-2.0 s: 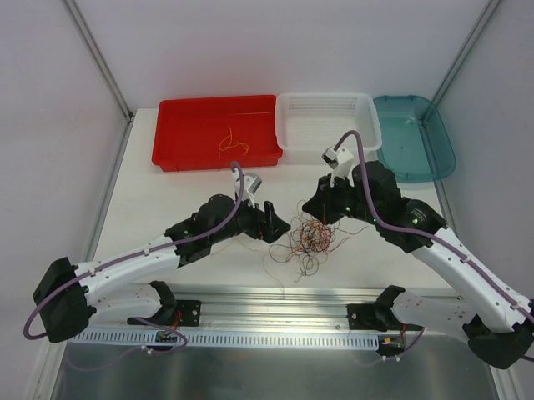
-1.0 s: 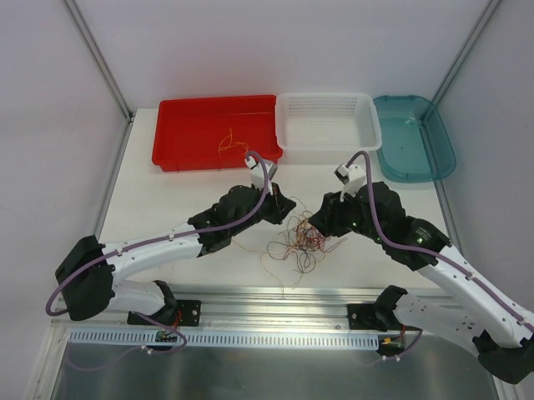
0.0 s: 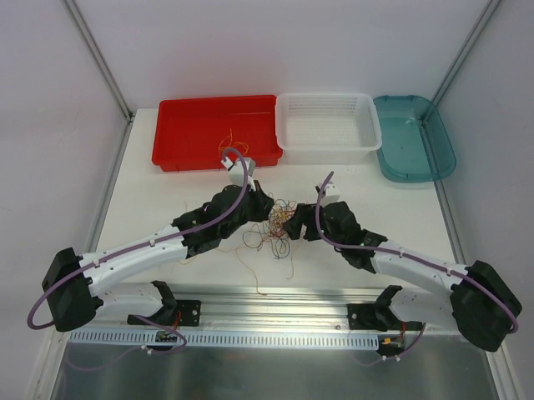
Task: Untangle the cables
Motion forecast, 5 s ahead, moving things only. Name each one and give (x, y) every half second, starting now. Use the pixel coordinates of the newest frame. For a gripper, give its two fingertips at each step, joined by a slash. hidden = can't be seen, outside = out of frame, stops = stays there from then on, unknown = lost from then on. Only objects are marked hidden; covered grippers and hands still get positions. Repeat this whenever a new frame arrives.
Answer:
tangle of red and black cables: (279, 224) (273, 226) (316, 221) (343, 222) (346, 225) (337, 228) (327, 232) stops
thin yellow cable: (275, 223) (269, 222) (255, 205) (217, 188) (184, 173) (167, 160) (158, 131) (189, 88) (202, 114) (229, 124) (229, 123)
thin yellow cable: (285, 234) (281, 231) (322, 230) (348, 233) (350, 237) (342, 239) (331, 242) stops
thin yellow cable: (237, 253) (230, 255) (245, 249) (261, 247) (262, 248) (255, 250) (249, 251) stops
thin black cable: (274, 232) (264, 234) (303, 225) (329, 224) (331, 226) (323, 226) (315, 231) stops
robot's left gripper: (273, 200)/(274, 200) (267, 197)/(268, 197) (211, 178)/(212, 178) (157, 174)/(158, 173) (131, 185)/(132, 185) (141, 153)/(142, 152) (124, 87)/(125, 86) (150, 43)/(151, 42) (189, 79)/(189, 78) (192, 131)/(212, 119) (209, 153)/(234, 145)
robot's right gripper: (283, 224)/(303, 222) (288, 226)/(289, 226) (334, 220)/(334, 220) (377, 225)/(377, 225) (377, 229)/(377, 229) (358, 232)/(358, 233) (341, 241)/(349, 243) (330, 241)/(353, 245) (330, 242)/(354, 245) (334, 244)/(359, 247) (342, 234)/(368, 238)

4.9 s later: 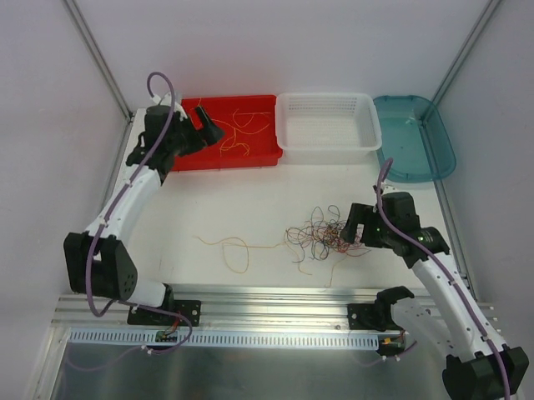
tangle of red and black cables: (326, 236) (324, 237) (304, 234) (306, 237) (308, 238) (308, 238) (306, 233) (305, 224) (320, 221) (330, 222) (329, 222)
thin yellow cable: (330, 242) (329, 243) (307, 241) (306, 241) (306, 241) (306, 241) (304, 233) (298, 223) (257, 170) (210, 142) (212, 122)
thin yellow cable: (249, 251) (249, 251) (228, 255) (229, 255) (229, 255) (228, 256) (229, 253) (222, 249) (231, 248) (237, 245) (238, 245)
thin black cable: (318, 234) (315, 235) (295, 236) (296, 239) (296, 240) (296, 241) (296, 237) (295, 224) (303, 218) (312, 217) (313, 217)
robot's left gripper: (199, 141)/(223, 132) (253, 228)/(278, 233) (260, 223)/(286, 229) (282, 200)/(296, 213) (296, 210)/(302, 221) (300, 222)/(301, 224) (303, 210)/(303, 211) (294, 197)/(295, 198) (244, 146)/(245, 146) (196, 118)/(197, 118) (192, 89)/(194, 89)
robot's right gripper: (342, 234)/(368, 238) (332, 237)/(354, 241) (322, 240)/(335, 240) (326, 241)/(345, 241) (331, 237)/(350, 238) (329, 239)/(352, 240) (318, 231)/(342, 235) (318, 230)/(329, 233) (342, 231)/(342, 231) (353, 237)/(355, 238) (343, 227)/(368, 235)

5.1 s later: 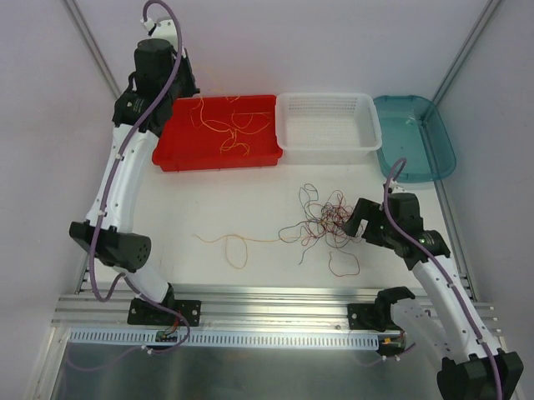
tangle of red and black cables: (329, 222) (329, 222) (329, 222) (330, 224) (331, 226) (329, 225) (319, 223) (314, 228) (312, 229) (316, 236) (332, 235)
thin yellow cable: (214, 117) (209, 131) (206, 143) stops
thin yellow cable: (238, 245) (238, 245) (238, 245) (238, 245) (238, 245) (239, 244) (239, 244) (239, 244) (239, 245) (239, 245) (266, 230)
thin black cable: (313, 217) (313, 217) (313, 217) (314, 218) (316, 218) (318, 217) (312, 221) (305, 228) (301, 230) (296, 236) (312, 234)
robot's left gripper: (193, 78)/(194, 77) (187, 94)/(188, 93) (163, 125)/(186, 113) (214, 165)/(242, 165) (241, 234)/(267, 243) (254, 231)/(281, 241) (280, 218)/(299, 231) (297, 221)/(307, 230) (304, 224)/(305, 224) (284, 224)/(285, 225) (232, 199)/(233, 199)
robot's right gripper: (344, 227)/(370, 235) (344, 232)/(370, 240) (343, 233)/(370, 240) (333, 224)/(361, 228) (327, 214)/(353, 214) (334, 216)/(334, 216) (324, 210)/(324, 210) (318, 212)/(318, 212) (319, 213)/(319, 213) (347, 224)/(347, 224) (362, 225)/(362, 225)

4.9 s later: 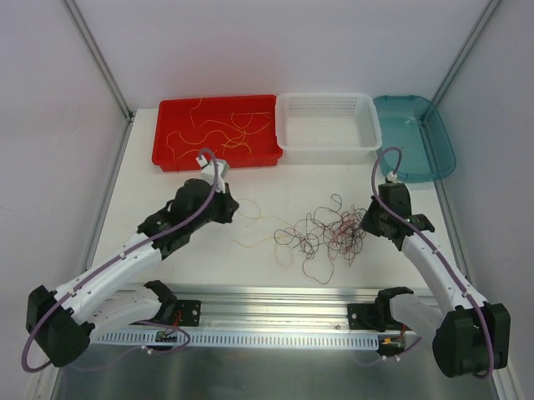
tangle of red and black cables: (331, 235) (339, 234) (345, 235) (345, 237) (341, 240) (338, 242) (338, 242) (337, 242) (337, 242) (337, 242) (318, 245)
thin yellow cable: (265, 232) (259, 211) (200, 167) (168, 158) (171, 141) (207, 109) (176, 115) (192, 128) (199, 132) stops
thin black cable: (311, 234) (319, 231) (327, 230) (329, 232) (327, 234) (325, 235) (325, 235) (325, 235) (325, 235) (325, 235) (305, 238)
robot's left gripper: (238, 205)/(239, 205) (188, 165)/(189, 165) (129, 123)/(131, 123) (172, 164)/(173, 164) (157, 100)/(159, 100) (160, 14)/(162, 14) (169, 11)/(171, 11) (191, 77)/(192, 77) (190, 127)/(201, 125) (182, 124)/(207, 115) (220, 203)/(243, 199)
robot's right gripper: (361, 224)/(361, 224) (367, 226)/(367, 226) (372, 229)/(372, 229) (369, 230)/(369, 230) (343, 232)/(364, 240) (332, 234)/(357, 239) (330, 235)/(355, 240) (328, 236)/(352, 241) (328, 236)/(352, 240) (337, 236)/(364, 240) (321, 243)/(346, 244)

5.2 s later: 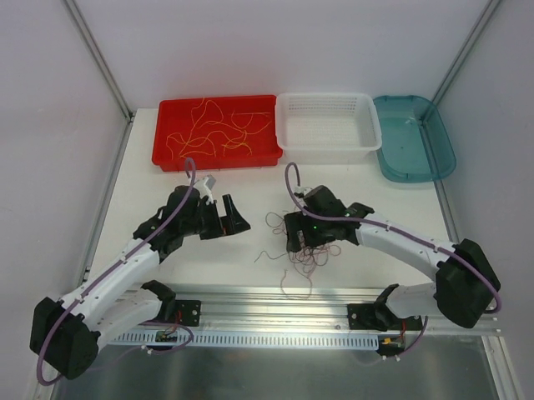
tangle of red and black cables: (305, 248) (291, 245) (290, 246) (290, 245) (279, 237) (265, 228) (246, 224) (228, 220) (239, 227) (249, 233) (250, 232)
thin black cable: (292, 239) (283, 237) (285, 235) (285, 233) (297, 209) (310, 184) (319, 185) (327, 186) (312, 231) (304, 258) (300, 258)
robot's left gripper: (227, 229)/(249, 225) (249, 236)/(275, 234) (263, 245)/(288, 244) (267, 251)/(285, 249) (271, 248)/(274, 248) (250, 240)/(252, 240) (234, 230)/(236, 229) (209, 220)/(212, 220) (223, 224)/(225, 225) (234, 233)/(236, 234) (234, 232)/(237, 233)
robot's right gripper: (288, 248)/(311, 242) (304, 219)/(325, 212) (292, 215)/(305, 208) (289, 215)/(292, 213) (309, 186)/(309, 186) (358, 144)/(358, 144) (413, 142)/(413, 142) (414, 157)/(414, 157) (360, 233)/(373, 235) (302, 229)/(322, 220) (285, 234)/(286, 233)

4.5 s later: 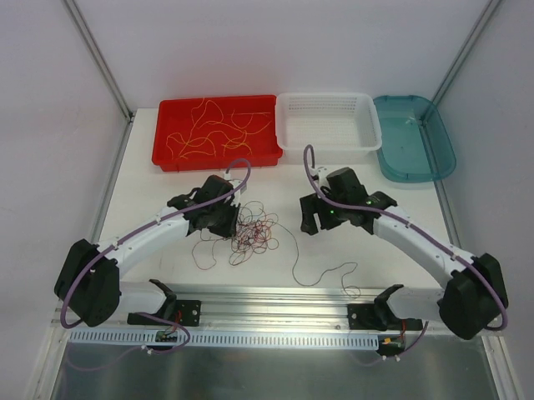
tangle of red and black cables: (249, 233) (250, 232) (264, 229) (272, 230) (275, 227) (280, 214) (251, 218) (238, 222) (248, 225) (247, 227) (244, 230)
thin black cable: (304, 258) (300, 258) (292, 257) (287, 256) (290, 243) (297, 212) (283, 227) (277, 239) (284, 239) stops
robot's left gripper: (234, 233)/(236, 234) (234, 232)/(237, 233) (225, 221)/(252, 225) (254, 214)/(276, 224) (266, 217)/(275, 220) (270, 202)/(273, 202) (227, 206)/(235, 205) (221, 217)/(231, 217) (228, 218)/(249, 217) (227, 226)/(237, 224) (233, 223)/(234, 223)
robot's right gripper: (302, 229)/(322, 220) (285, 234)/(286, 233) (281, 212)/(281, 212) (282, 220)/(282, 220) (282, 218)/(282, 218) (319, 172)/(319, 172) (368, 129)/(368, 129) (333, 159)/(342, 157) (290, 221)/(305, 217) (257, 217)/(271, 214) (257, 224)/(257, 224)

